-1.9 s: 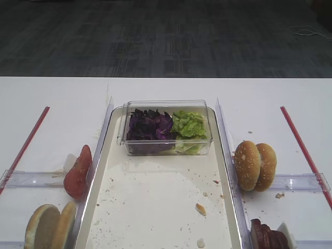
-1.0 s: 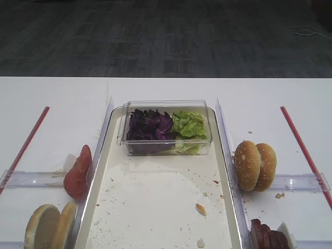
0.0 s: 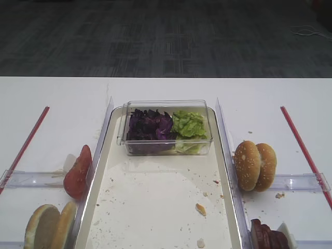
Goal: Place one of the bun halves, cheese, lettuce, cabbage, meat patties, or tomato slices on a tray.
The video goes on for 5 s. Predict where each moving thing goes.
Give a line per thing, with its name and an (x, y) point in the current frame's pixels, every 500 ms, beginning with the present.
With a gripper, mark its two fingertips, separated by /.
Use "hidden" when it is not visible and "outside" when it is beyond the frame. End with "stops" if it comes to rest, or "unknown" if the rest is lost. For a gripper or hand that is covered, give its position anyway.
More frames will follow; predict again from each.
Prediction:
robot's left gripper: outside outside outside outside outside (17, 200)/(55, 203) (43, 225)/(80, 229) (51, 220)/(87, 224) (52, 231)/(86, 237) (62, 231)/(75, 234) (63, 231)/(72, 233)

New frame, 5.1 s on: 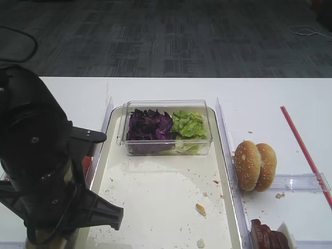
plain bun half: (62, 228) (65, 224) (67, 212) (69, 189) (71, 165) (113, 151) (152, 152) (160, 166) (161, 183) (165, 199) (175, 205)
small bread crumb: (201, 209) (201, 209) (201, 209) (201, 209) (201, 209) (201, 209) (201, 209) (201, 209) (201, 209) (203, 210) (212, 214)
robot's left gripper: (62, 230)/(72, 232) (63, 217)/(72, 218) (62, 206)/(71, 207) (54, 162)/(63, 162) (31, 151)/(40, 150) (112, 151)/(118, 149) (151, 140)/(156, 137) (152, 176)/(157, 174) (153, 189)/(159, 187) (149, 192)/(165, 185) (146, 190)/(167, 182)

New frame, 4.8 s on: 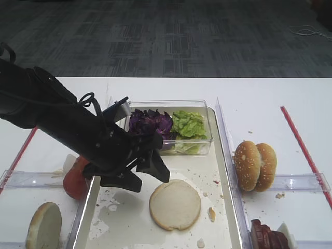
robot's left gripper: (146, 190)/(167, 182) (149, 173)/(171, 164) (136, 149)/(160, 142) (78, 167)/(105, 168) (34, 173)/(64, 178) outside/(14, 170) outside outside outside outside outside

